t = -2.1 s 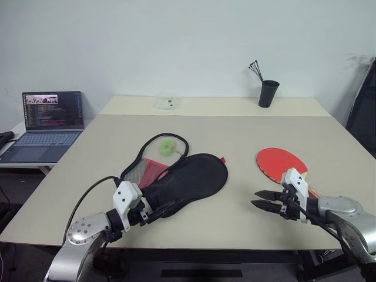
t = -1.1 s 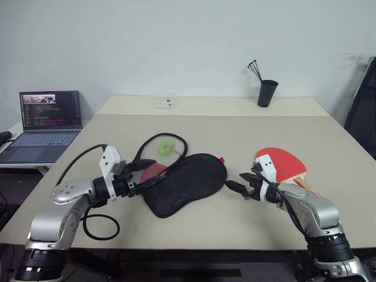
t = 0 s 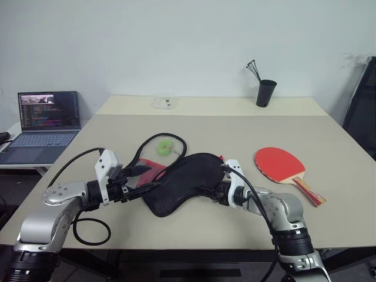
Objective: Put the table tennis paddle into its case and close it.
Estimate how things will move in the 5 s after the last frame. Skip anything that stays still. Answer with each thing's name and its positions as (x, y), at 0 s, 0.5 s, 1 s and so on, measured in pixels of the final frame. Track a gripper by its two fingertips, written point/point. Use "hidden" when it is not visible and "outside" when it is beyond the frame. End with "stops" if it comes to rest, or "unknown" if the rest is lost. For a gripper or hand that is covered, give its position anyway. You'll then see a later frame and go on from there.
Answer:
red table tennis paddle: (286, 170) (284, 169) (283, 169) (283, 169) (283, 169) (283, 169) (283, 169) (281, 168) (290, 164) (231, 152) (228, 157)
red and black paddle case: (173, 175) (184, 174) (198, 173) (205, 165) (205, 166) (207, 167) (204, 167) stops
green zipper pull ring: (165, 147) (169, 149) (175, 151) (179, 151) (179, 151) (181, 151) (179, 151) stops
left gripper: (152, 167)/(160, 183) (158, 170)/(166, 187) (166, 173)/(174, 192) (173, 170)/(180, 188) (175, 169)/(184, 187) (177, 166)/(185, 184) (184, 161)/(192, 180) (183, 162)/(190, 181) (177, 166)/(184, 184) (173, 164)/(181, 182) (172, 163)/(180, 181)
right gripper: (201, 183)/(194, 189) (218, 177)/(215, 180) (241, 168)/(239, 170) (248, 153)/(246, 156) (251, 152)/(247, 156) (277, 160)/(263, 170) (307, 176)/(290, 183) (304, 179)/(287, 183) (302, 177)/(296, 180) (240, 169)/(236, 172) (233, 171)/(228, 175)

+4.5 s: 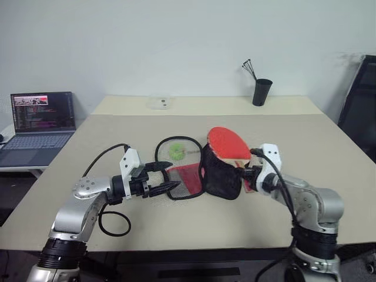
red table tennis paddle: (231, 152) (228, 157) (225, 157) (225, 158) (224, 159) (224, 159) (224, 159) (224, 159) (223, 159) (222, 159) (218, 160)
right gripper: (240, 169)/(236, 172) (233, 171)/(228, 175) (230, 171)/(225, 174) (230, 169)/(222, 172) (231, 168)/(221, 171) (233, 170)/(224, 172) (242, 170)/(229, 172) (248, 171)/(235, 178) (245, 179)/(232, 189) (240, 183)/(226, 194) (225, 188)/(210, 198)

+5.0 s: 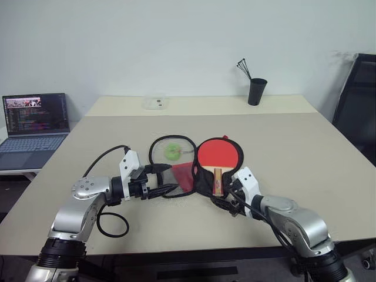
red table tennis paddle: (218, 160) (219, 160) (219, 160) (224, 159) (230, 158) (233, 158) (234, 157) (235, 158) (240, 159) stops
red and black paddle case: (196, 167) (197, 167) (197, 167) (203, 168) (210, 169) (213, 170) (214, 170) (215, 170) (220, 171) (223, 170) (230, 164)
green zipper pull ring: (173, 152) (173, 152) (173, 152) (176, 152) (180, 152) (182, 153) (183, 153) (185, 153) (189, 153) (191, 153) hidden
left gripper: (172, 166)/(179, 185) (166, 163)/(175, 180) (160, 162)/(170, 177) (160, 163)/(170, 178) (159, 163)/(169, 178) (161, 163)/(171, 178) (158, 172)/(168, 186) (160, 180)/(164, 185) (170, 176)/(172, 177) (186, 172)/(188, 174) (211, 159)/(213, 161)
right gripper: (225, 188)/(210, 198) (241, 174)/(227, 183) (241, 177)/(227, 180) (244, 175)/(233, 178) (247, 172)/(243, 175) (250, 167)/(246, 169) (256, 161)/(246, 170) (253, 164)/(244, 179) (251, 163)/(241, 178) (254, 163)/(244, 179) (266, 166)/(256, 181)

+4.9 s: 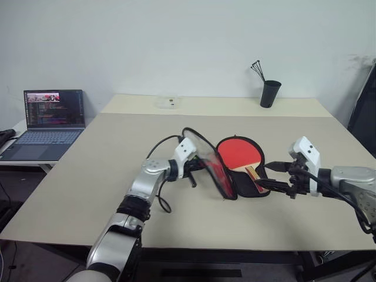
red table tennis paddle: (242, 159) (239, 158) (234, 157) (237, 157) (238, 158) (239, 158) (231, 159) (222, 163) (217, 183) (216, 192) (216, 193)
red and black paddle case: (228, 166) (240, 159) (236, 163) (237, 163) (238, 164) (239, 164) (233, 165) (221, 169) (217, 192) (217, 202) (217, 203)
green zipper pull ring: hidden (187, 153) hidden (186, 153) (187, 154) (188, 154) (182, 156) (177, 155) (181, 159) (182, 162) (183, 162)
left gripper: (207, 160)/(209, 163) (226, 155)/(229, 156) (209, 142)/(211, 143) (176, 161)/(179, 163) (175, 159)/(177, 161) (174, 158)/(176, 160) (172, 159)/(175, 161) (163, 194)/(165, 196) (164, 213)/(166, 215) (165, 215)/(167, 218) (164, 199)/(166, 201)
right gripper: (264, 166)/(254, 181) (276, 166)/(264, 180) (276, 153)/(260, 160) (259, 161)/(244, 166) (263, 163)/(247, 168) (266, 164)/(249, 169) (247, 169)/(243, 170) (233, 177)/(229, 179) (230, 200)/(226, 202) (231, 209)/(226, 211) (243, 207)/(230, 215)

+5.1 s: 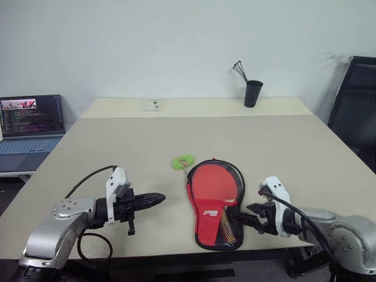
red table tennis paddle: (216, 193) (216, 193) (220, 193) (219, 193) (219, 193) (219, 193) (219, 193) (219, 193) (222, 194) (224, 194) (226, 194)
red and black paddle case: (217, 203) (217, 203) (220, 203) (219, 203) (219, 203) (219, 203) (219, 203) (219, 203) (222, 204) stops
green zipper pull ring: (183, 162) (183, 162) (188, 161) (187, 161) (191, 161) (197, 157) (202, 152) (212, 150) (222, 146) hidden hidden
left gripper: (163, 195)/(166, 197) (160, 177)/(162, 179) (164, 156)/(176, 163) (181, 158)/(193, 163) (189, 159)/(192, 161) (194, 154)/(197, 156) (200, 149)/(202, 151) (209, 147)/(212, 148) (221, 142)/(223, 145) (233, 146)/(236, 150) (244, 150)/(248, 155)
right gripper: (246, 207)/(231, 216) (213, 178)/(199, 194) (210, 173)/(196, 188) (212, 176)/(197, 188) (214, 177)/(199, 188) (215, 179)/(200, 191) (217, 181)/(201, 193) (216, 185)/(200, 198) (215, 188)/(199, 202) (214, 189)/(198, 203) (213, 190)/(197, 204)

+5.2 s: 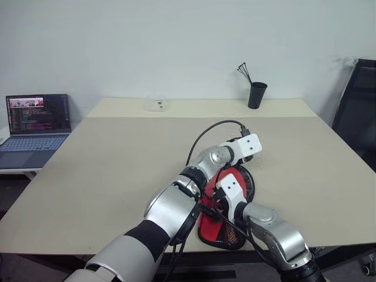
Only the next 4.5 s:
red table tennis paddle: (226, 194) (225, 194) (222, 193) (220, 192) (212, 194) (206, 197) stops
red and black paddle case: (225, 204) (224, 204) (222, 203) (221, 202) (211, 204) (206, 207) (208, 209) stops
green zipper pull ring: hidden hidden hidden (224, 152) (217, 153) (211, 156) stops
left gripper: (249, 152)/(253, 157) (223, 149)/(232, 158) (196, 151)/(206, 161) (168, 153)/(179, 164) (166, 154)/(178, 165) (169, 156)/(181, 168) (179, 164)/(189, 177) (185, 168)/(196, 184) (192, 171)/(202, 190) (198, 176)/(208, 194)
right gripper: (213, 190)/(196, 204) (220, 183)/(204, 194) (229, 174)/(215, 182) (237, 165)/(226, 169) (226, 166)/(221, 168) (220, 168)/(213, 171) (227, 168)/(213, 179) (225, 162)/(212, 171) (223, 155)/(211, 163) (222, 152)/(210, 157)

